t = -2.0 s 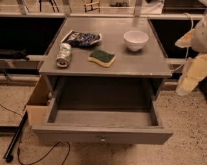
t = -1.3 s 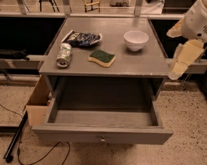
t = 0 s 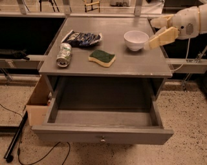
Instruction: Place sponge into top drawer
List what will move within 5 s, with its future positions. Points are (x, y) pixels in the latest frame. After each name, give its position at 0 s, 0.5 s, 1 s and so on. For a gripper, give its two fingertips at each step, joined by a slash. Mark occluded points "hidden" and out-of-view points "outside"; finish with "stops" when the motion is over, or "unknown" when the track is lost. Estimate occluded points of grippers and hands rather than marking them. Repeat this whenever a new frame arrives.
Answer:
robot gripper with yellow fingers: (146, 47)/(151, 23) (143, 50)/(149, 25) (135, 55)/(141, 34) (125, 60)/(133, 39) (118, 60)/(125, 40) (113, 60)/(121, 38) (110, 62)/(119, 40) (105, 64)/(113, 43) (99, 66)/(107, 45) (98, 64)/(104, 49) (98, 62)/(101, 52)

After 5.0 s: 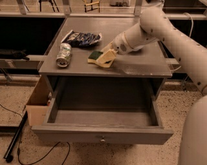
green and yellow sponge: (101, 59) (101, 59) (103, 59) (110, 51) (120, 56) (127, 72) (130, 80) (132, 84) (136, 91) (140, 99) (139, 102)
robot gripper with yellow fingers: (98, 62)/(101, 52) (98, 62)/(101, 52) (99, 61)/(102, 51) (106, 53)/(109, 43) (117, 59)/(120, 48) (124, 74)/(127, 63) (128, 82)/(130, 72) (130, 86)/(132, 75) (133, 93)/(136, 82) (138, 103)/(140, 90) (137, 105)/(139, 92)

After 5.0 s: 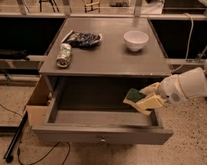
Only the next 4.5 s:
green and yellow sponge: (139, 102) (129, 104) (125, 105) (125, 107) (125, 109) (123, 109) (121, 104) (121, 105) (121, 106) (121, 107)
robot gripper with yellow fingers: (137, 105)/(139, 92) (127, 107)/(130, 95) (123, 109)/(127, 98) (122, 110)/(127, 99) (122, 112)/(126, 101) (121, 111)/(125, 102) (117, 105)/(122, 97) (118, 106)/(123, 97) (116, 107)/(123, 97) (115, 108)/(123, 96)

